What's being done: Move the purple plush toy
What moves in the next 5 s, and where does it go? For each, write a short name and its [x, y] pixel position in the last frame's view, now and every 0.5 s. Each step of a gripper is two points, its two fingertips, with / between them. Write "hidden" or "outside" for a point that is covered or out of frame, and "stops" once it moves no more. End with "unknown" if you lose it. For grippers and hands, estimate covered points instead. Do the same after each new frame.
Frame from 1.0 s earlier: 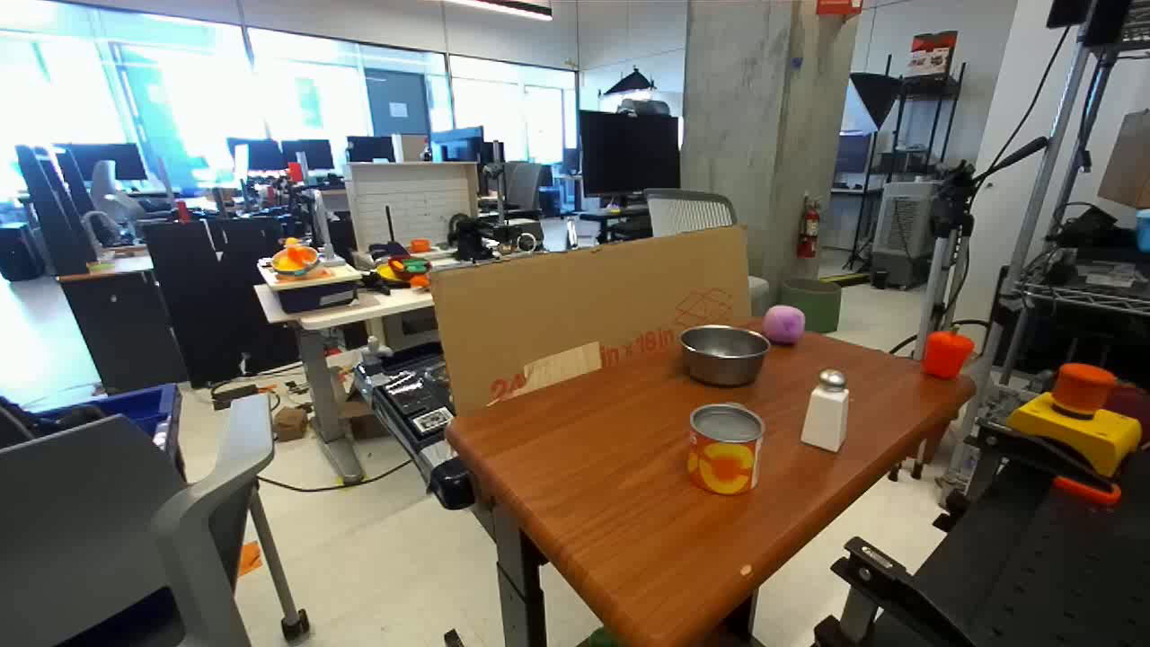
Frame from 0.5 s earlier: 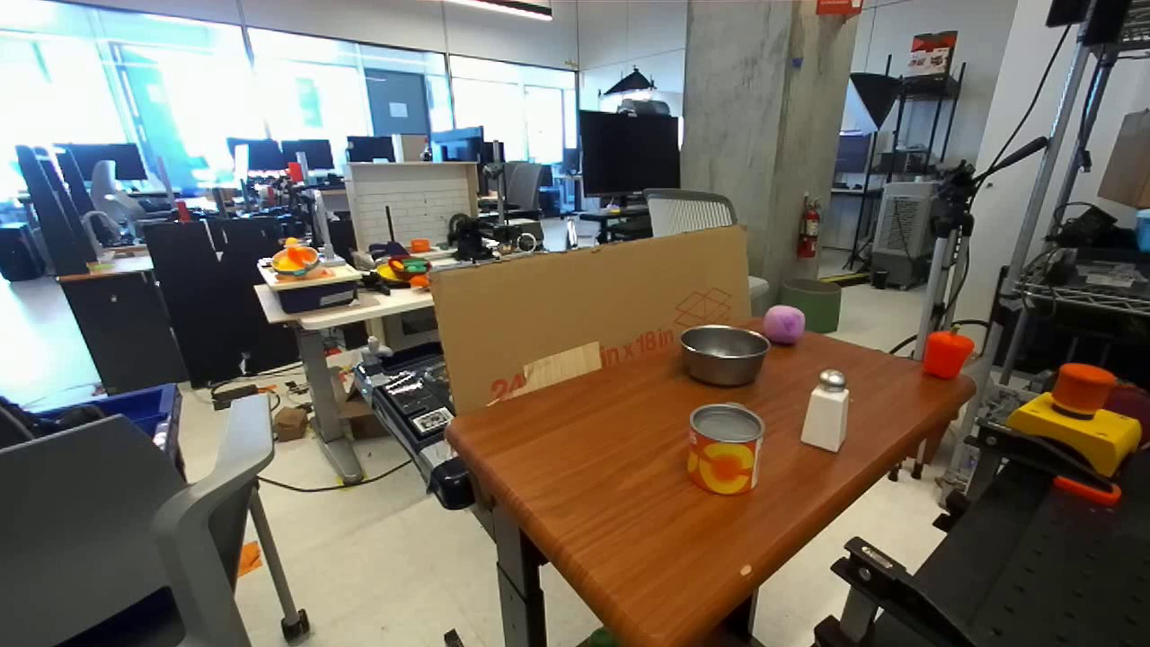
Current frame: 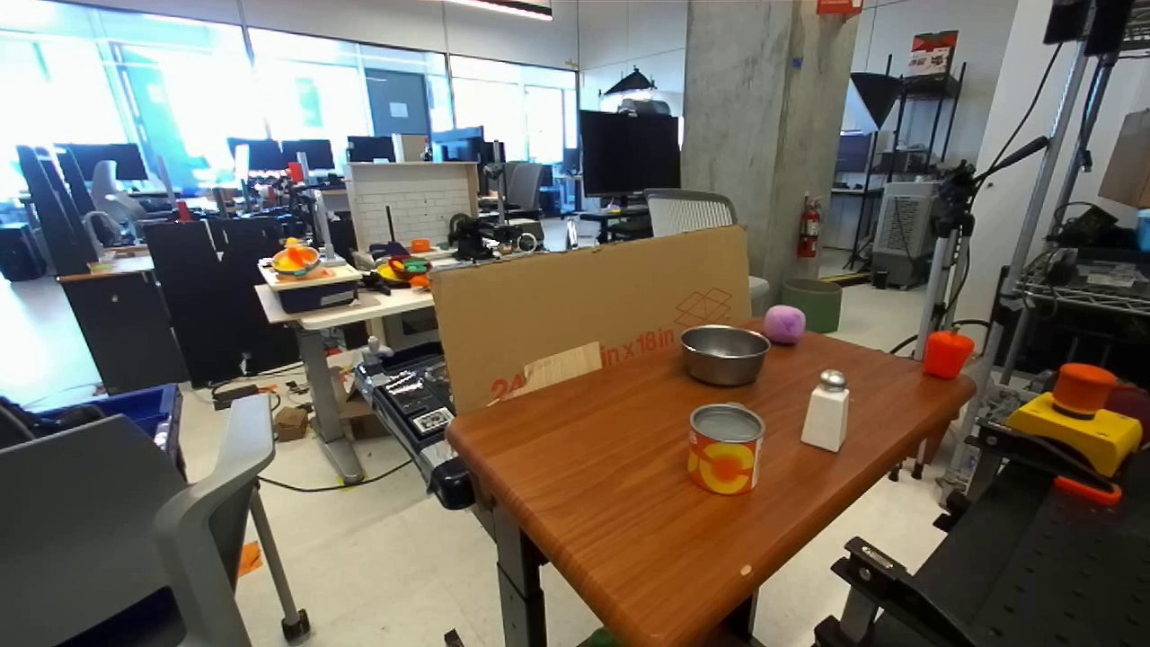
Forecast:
purple plush toy: [783, 325] [783, 325] [783, 325] [783, 325] [783, 325] [784, 325] [790, 312] [814, 267] [910, 264] [934, 319] [927, 363]
gripper: [1102, 54]/[1066, 45] [975, 173]/[925, 184] [899, 248]/[849, 263] [854, 285]/[800, 297] [821, 313]/[767, 322] [809, 328]/[770, 335] [793, 322]/[780, 325] [816, 282]/[804, 284] [922, 274]/[914, 278] [942, 336]/[934, 343] [932, 378]/[923, 385]

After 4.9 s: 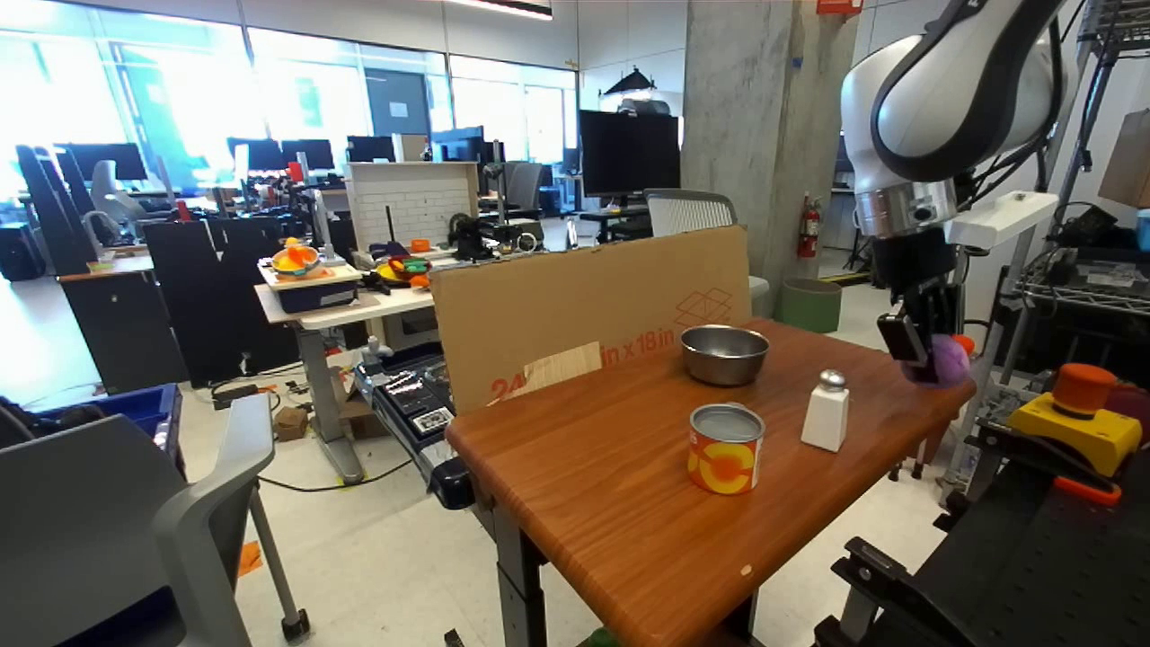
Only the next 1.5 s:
purple plush toy: [933, 361] [897, 371] stops
gripper: [937, 375]/[929, 382] [897, 381]/[886, 390] [910, 370]/[880, 396] [897, 265]/[853, 288]

